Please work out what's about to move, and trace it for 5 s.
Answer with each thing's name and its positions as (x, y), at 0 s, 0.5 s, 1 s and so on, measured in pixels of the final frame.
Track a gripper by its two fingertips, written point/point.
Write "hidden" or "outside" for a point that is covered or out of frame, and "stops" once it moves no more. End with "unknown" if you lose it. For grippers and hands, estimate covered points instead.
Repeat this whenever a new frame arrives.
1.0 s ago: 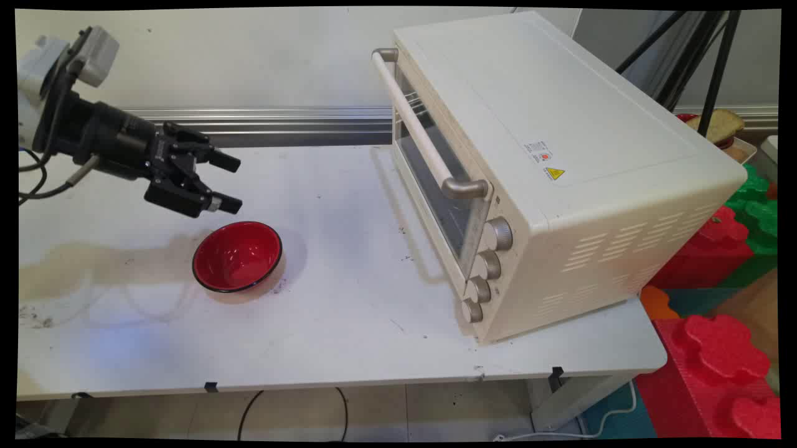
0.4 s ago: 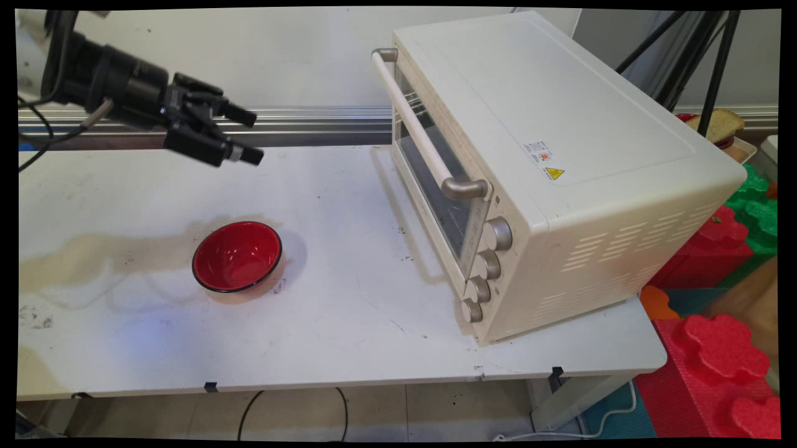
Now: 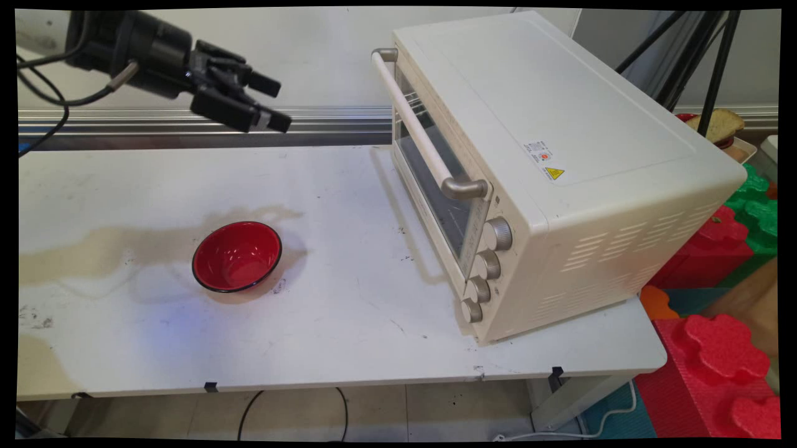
toaster oven door with glass and handle: (432, 167) (432, 167) (432, 167) (432, 167) (432, 167) (432, 167) (432, 167) (428, 168) (415, 173) (400, 181) (384, 190)
black robot gripper: (289, 124)/(278, 90) (337, 107)/(322, 72) (375, 101)/(357, 67) (404, 104)/(383, 72) (419, 108)/(400, 82) (425, 104)/(407, 95) (429, 109)/(410, 105) (426, 124)/(409, 121) (409, 142)/(393, 140) (382, 164)/(366, 163) (355, 186)/(339, 185)

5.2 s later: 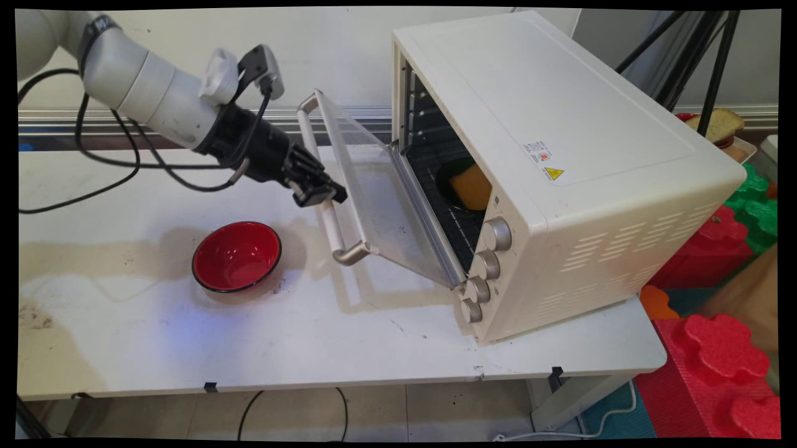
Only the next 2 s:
toaster oven door with glass and handle: (377, 193) (370, 201) (365, 208) (362, 215) (360, 219)
black robot gripper: (344, 195)/(329, 194) (331, 218)/(319, 216) (320, 237)/(309, 234) (312, 249)/(301, 246) (307, 256)/(297, 251)

